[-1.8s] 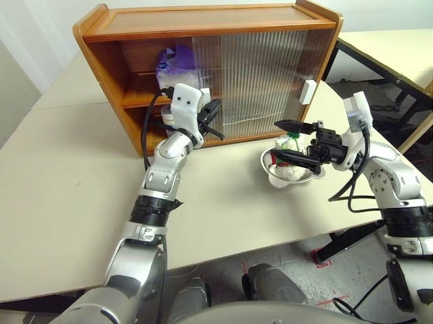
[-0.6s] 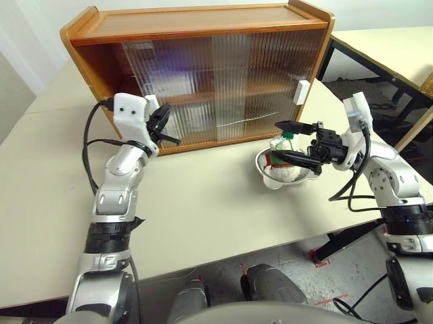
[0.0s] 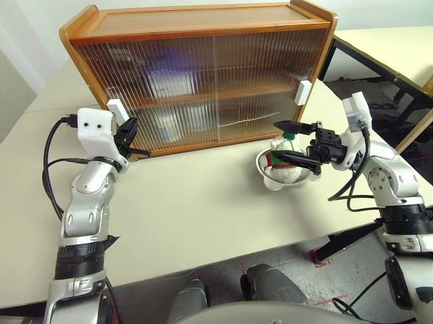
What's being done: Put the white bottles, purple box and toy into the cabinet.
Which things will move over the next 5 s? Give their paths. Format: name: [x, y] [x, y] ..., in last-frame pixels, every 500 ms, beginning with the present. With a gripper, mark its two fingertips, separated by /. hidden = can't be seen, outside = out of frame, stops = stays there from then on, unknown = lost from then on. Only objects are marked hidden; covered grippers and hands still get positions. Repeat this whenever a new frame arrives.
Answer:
ribbed glass sliding door: [162, 96] [164, 95] [177, 92] [175, 92] [172, 92] [173, 92] [172, 92] [173, 92] [174, 92] [174, 92] [178, 90]
cracked ribbed glass sliding door: [263, 86] [266, 87] [279, 86] [278, 86] [275, 86] [274, 86] [257, 86] [230, 88] [205, 89] [191, 89] [188, 89]
white plush toy in knitted sweater: [284, 159] [286, 160] [295, 161] stops
steel bowl with ear tabs: [284, 167] [286, 168] [296, 171] stops
left gripper: [133, 118]/[137, 118] [135, 131]/[141, 131] [154, 144]/[175, 161] [163, 156]/[181, 179] [168, 162]/[186, 186] [171, 161]/[189, 187] [170, 160]/[189, 185] [170, 156]/[188, 181] [174, 154]/[191, 181] [179, 152]/[195, 184] [176, 148]/[194, 181]
right gripper: [273, 124]/[270, 152] [273, 124]/[271, 151] [292, 117]/[288, 138] [321, 112]/[320, 115] [325, 100]/[325, 103] [323, 94]/[322, 96] [308, 90]/[307, 93] [283, 89]/[282, 91] [258, 89]/[257, 91] [236, 93]/[235, 95] [229, 94]/[228, 97]

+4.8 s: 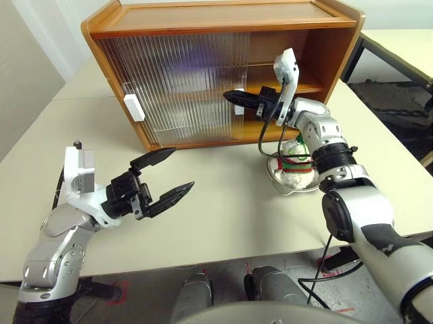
left gripper: [177, 148]/[195, 182] [174, 148]/[192, 180] [170, 147]/[190, 178] [171, 146]/[190, 178] [172, 146]/[191, 178] [171, 147]/[190, 179] [170, 145]/[189, 176] [168, 138]/[188, 168] stops
right gripper: [224, 93]/[223, 95] [236, 97]/[235, 99] [248, 100]/[247, 102] [243, 101]/[242, 104] [242, 102]/[242, 104] [250, 99]/[249, 102] [301, 109]/[294, 120] [321, 136]/[311, 153] [309, 151]/[300, 168] [302, 156]/[296, 168] [295, 147]/[291, 154]

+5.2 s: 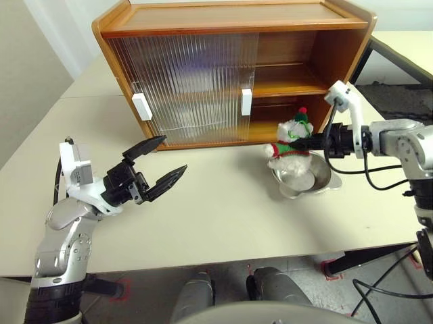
white plush toy in knitted sweater: [292, 144] [292, 96] [293, 68] [291, 55] [291, 62] [291, 60] [289, 54] [294, 61] [295, 66] [300, 65] [300, 65]
steel bowl with ear tabs: [302, 174] [302, 173] [300, 171] [296, 168] [300, 171] [298, 170] [298, 170] [302, 173] [301, 173] [305, 176] [305, 177]
right gripper: [292, 139]/[288, 144] [291, 94]/[289, 97] [295, 65]/[292, 68] [294, 52]/[291, 55] [295, 59]/[291, 63] [302, 51]/[281, 67] [306, 45]/[283, 64] [326, 92]/[320, 105] [336, 144]/[334, 145] [337, 174]/[338, 176] [338, 178]/[340, 181]

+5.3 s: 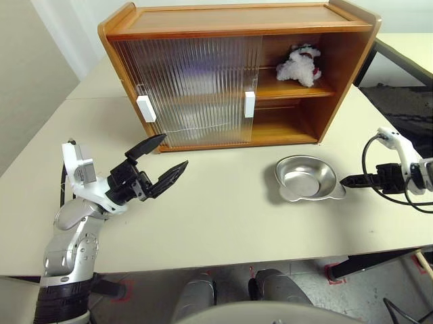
steel bowl with ear tabs: [306, 178] [307, 178] [307, 178] [305, 179] [304, 172] [294, 157] [285, 143] [280, 131] [278, 122] [282, 118] [286, 115]
left gripper: [166, 134]/[189, 161] [167, 135]/[188, 162] [168, 135]/[188, 162] [167, 134]/[188, 161] [166, 133]/[187, 160] [167, 134]/[187, 162] [167, 135]/[187, 163] [168, 137]/[187, 165] [168, 139]/[187, 167] stops
right gripper: [340, 182]/[342, 184] [343, 179]/[346, 181] [335, 183]/[338, 187] [327, 183]/[329, 186] [325, 174]/[327, 176] [314, 161]/[316, 163] [303, 148]/[305, 150] [297, 137]/[299, 140] [293, 129]/[294, 132] [290, 126]/[291, 129] [288, 124]/[289, 128]

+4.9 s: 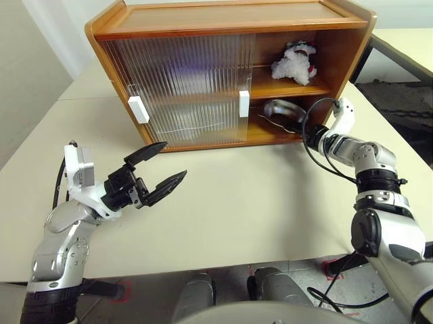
cracked ribbed glass sliding door: [191, 91] [194, 91] [195, 92] [196, 92] [196, 91] [206, 90] [224, 89] [255, 87] [278, 86] [286, 86] [286, 86]
left gripper: [168, 142]/[187, 171] [168, 141]/[188, 170] [168, 141]/[188, 169] [168, 142]/[188, 169] [171, 143]/[190, 170] [172, 142]/[191, 169] [172, 141]/[192, 169] [173, 141]/[192, 169] [174, 141]/[193, 170] [174, 142]/[193, 171] [148, 145]/[171, 167]
right gripper: [288, 124]/[288, 128] [298, 132]/[295, 138] [286, 134]/[282, 140] [242, 118]/[241, 121] [223, 117]/[222, 119] [238, 103]/[236, 105] [257, 94]/[255, 96] [286, 93]/[283, 95] [307, 92]/[305, 95] [313, 91]/[310, 93] [317, 96]/[310, 100]

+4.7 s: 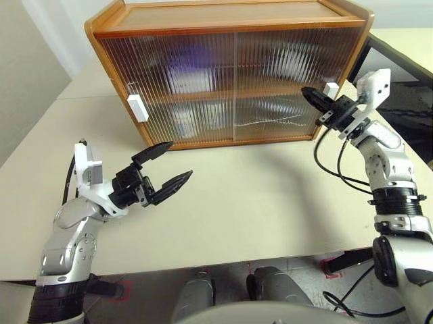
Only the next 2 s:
left gripper: [174, 142]/[193, 170] [131, 147]/[157, 164] [88, 153]/[121, 158] [66, 160]/[102, 160] [58, 161]/[95, 161]
right gripper: [304, 87]/[301, 89] [325, 102]/[317, 107] [347, 117]/[332, 125] [364, 129]/[345, 136] [373, 145]/[352, 151]

